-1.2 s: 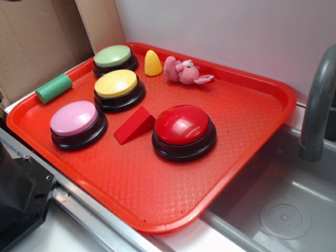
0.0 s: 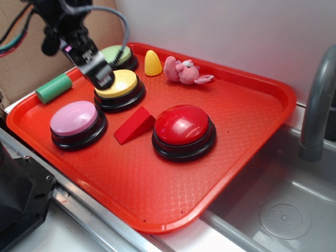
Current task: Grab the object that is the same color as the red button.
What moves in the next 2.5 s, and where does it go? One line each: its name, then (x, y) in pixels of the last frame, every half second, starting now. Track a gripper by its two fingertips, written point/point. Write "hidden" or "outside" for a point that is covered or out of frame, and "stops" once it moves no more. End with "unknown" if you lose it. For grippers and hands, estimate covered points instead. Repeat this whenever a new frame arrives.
red wedge block: (135, 125) (135, 125) (135, 125) (136, 126) (138, 126) (123, 114)
robot's right gripper: (88, 62)/(109, 80) (121, 92)/(137, 115) (130, 107)/(144, 132) (133, 115)/(145, 142) (140, 119)/(151, 138) (127, 113)/(139, 130)

